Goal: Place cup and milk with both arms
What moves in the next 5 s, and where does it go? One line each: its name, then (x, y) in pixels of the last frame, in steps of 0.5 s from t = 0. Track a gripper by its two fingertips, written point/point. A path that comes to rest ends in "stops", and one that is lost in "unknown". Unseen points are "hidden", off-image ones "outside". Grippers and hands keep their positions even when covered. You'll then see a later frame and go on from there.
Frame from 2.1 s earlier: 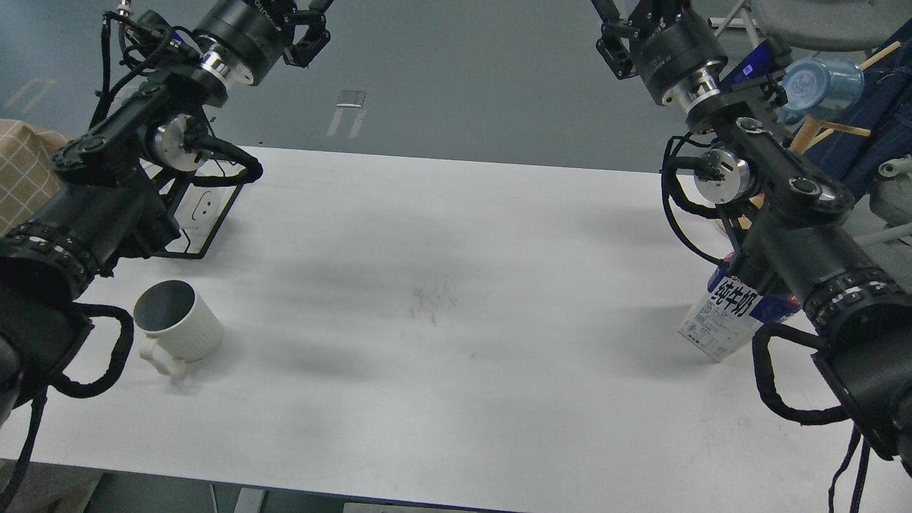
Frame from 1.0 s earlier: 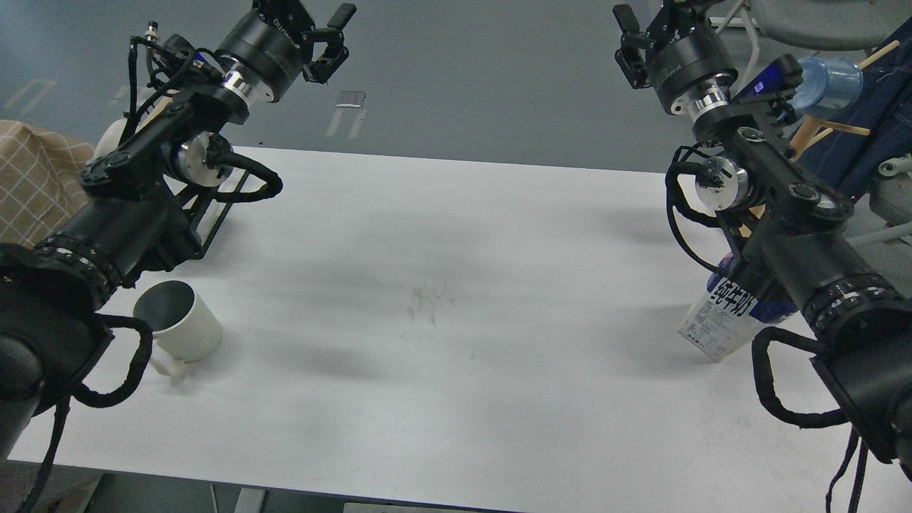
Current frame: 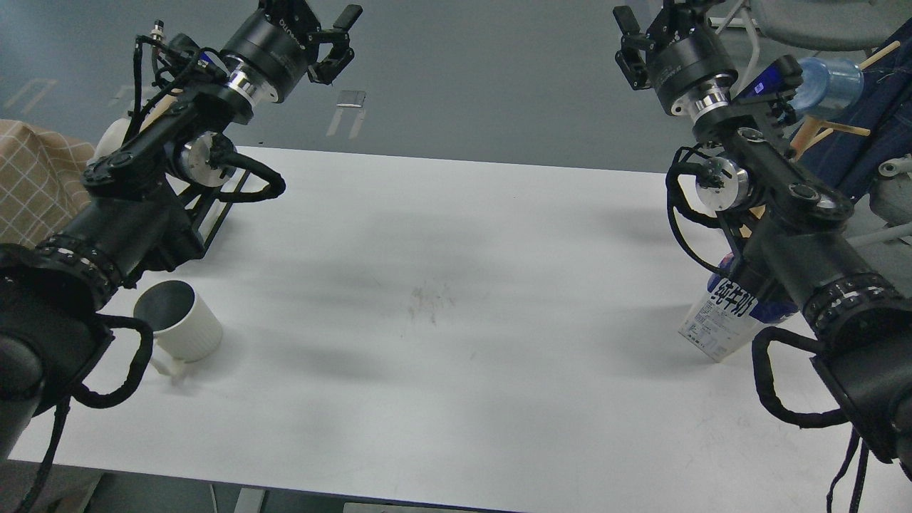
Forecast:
white mug with dark interior: (178, 325) (178, 325) (178, 325) (178, 325) (178, 325) (178, 325) (178, 325) (179, 325) (194, 312) (300, 250) (456, 230)
robot's left gripper: outside/(351, 5) outside/(359, 3) outside (351, 18)/(340, 71) (225, 221)/(179, 207) (163, 283)/(113, 263) (182, 300)/(134, 286) (150, 322)/(147, 321) (154, 305)/(154, 305) (265, 224)/(265, 224) (453, 202)/(453, 202)
robot's right gripper: outside/(618, 5) outside outside/(619, 0) outside/(616, 9) outside/(613, 9) outside/(612, 15) outside/(612, 15) outside/(611, 13) outside/(610, 17) outside/(611, 6) outside

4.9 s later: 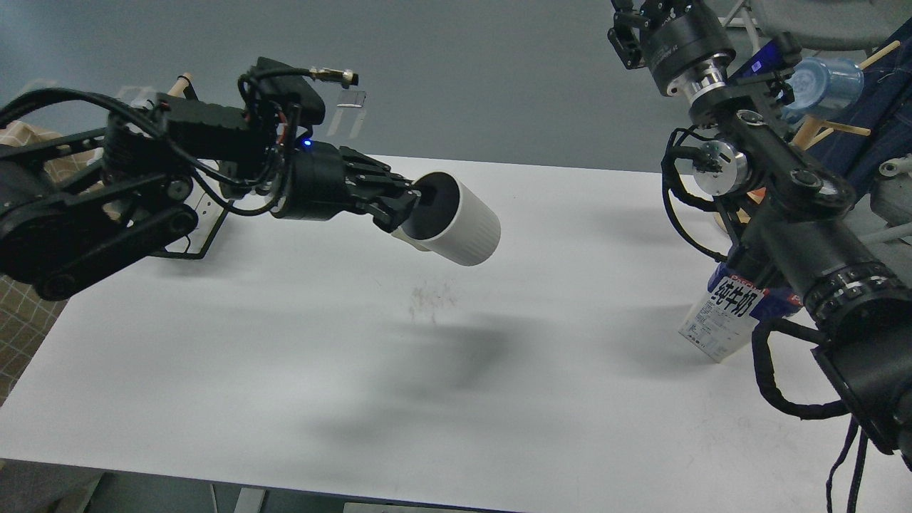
white mug with dark interior: (450, 219) (482, 280) (483, 297) (476, 299) (470, 300) stops
blue and white milk carton: (745, 296) (745, 296) (745, 296) (745, 296) (745, 296) (745, 296) (745, 296) (745, 296) (745, 296) (743, 295) (714, 278)
robot's left gripper: (432, 197)/(432, 197) (472, 254)/(472, 254) (458, 276)/(458, 276) (465, 291)/(446, 256) (507, 194)/(470, 159) outside outside outside outside outside outside
robot's right gripper: outside outside outside outside outside outside (896, 92)/outside (839, 339)/(892, 302) (761, 323)/(802, 290) (747, 301)/(755, 294) (741, 264)/(744, 262)

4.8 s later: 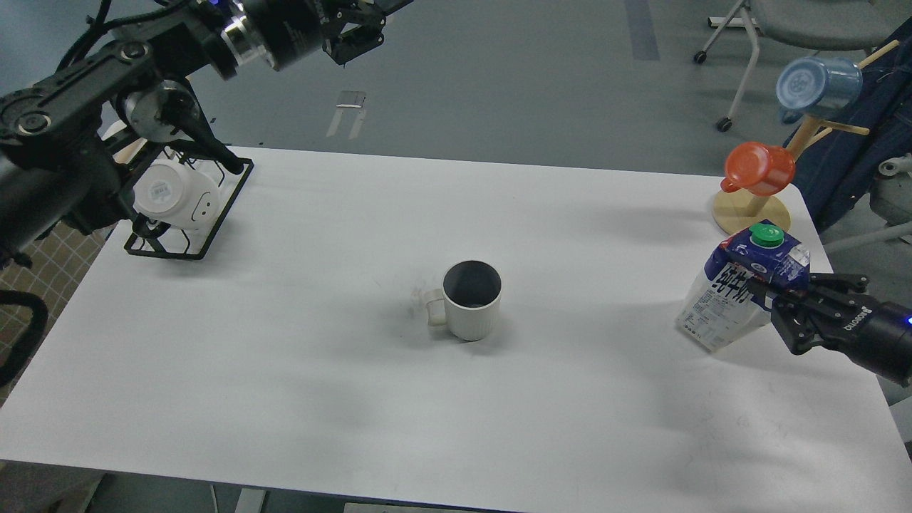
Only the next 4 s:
blue and white milk carton: (741, 288) (653, 256) (581, 244) (548, 255) (539, 259) stops
robot's left gripper: outside outside outside outside outside outside outside outside outside/(378, 26)
robot's right gripper: (753, 286)/(755, 284) (678, 229)/(680, 227) (582, 242)/(585, 239) (552, 263)/(564, 247) (554, 275)/(581, 240) (585, 280)/(613, 243) (697, 73)/(733, 60) outside outside

